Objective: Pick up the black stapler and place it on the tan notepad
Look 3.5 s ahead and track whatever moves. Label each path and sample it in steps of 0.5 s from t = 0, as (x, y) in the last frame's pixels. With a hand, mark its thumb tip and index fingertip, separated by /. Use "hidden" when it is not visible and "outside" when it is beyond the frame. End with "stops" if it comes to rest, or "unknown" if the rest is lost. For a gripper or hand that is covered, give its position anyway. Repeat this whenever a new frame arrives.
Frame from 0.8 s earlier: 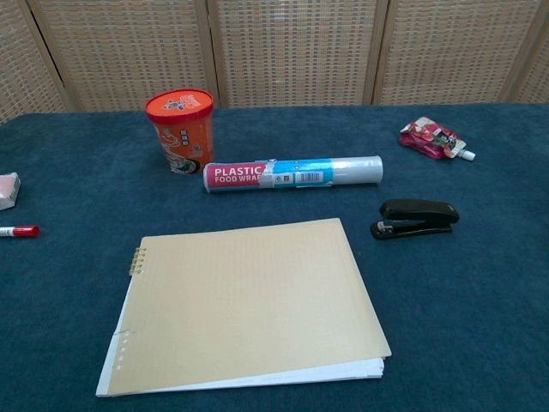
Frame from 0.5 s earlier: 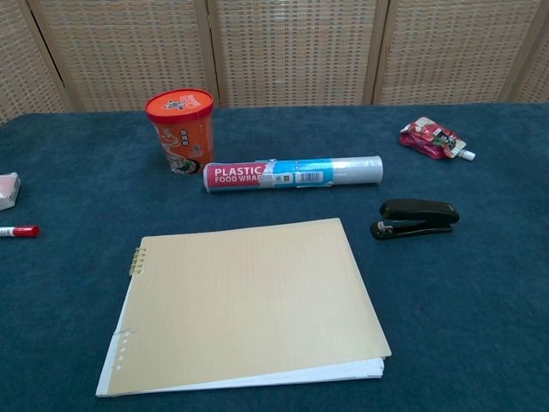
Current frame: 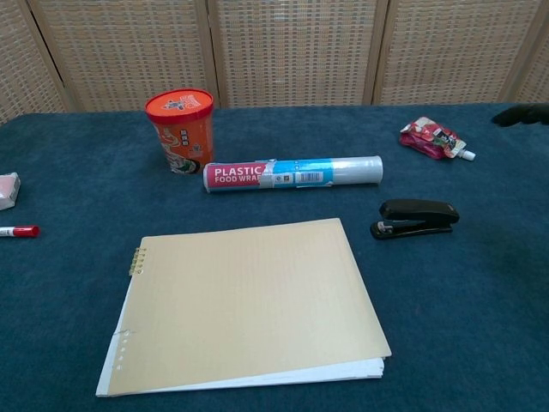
black stapler: (415, 219) (415, 219) (415, 219) (411, 207) (386, 200) (312, 226) (249, 275) (244, 291)
five-fingered robot hand: (547, 179)/(493, 120) (437, 233)/(400, 184) (407, 240)/(383, 214) (400, 228)/(381, 202) (374, 222)/(355, 195) (304, 250)/(276, 220) (255, 305)/(197, 254) (263, 328)/(173, 249)

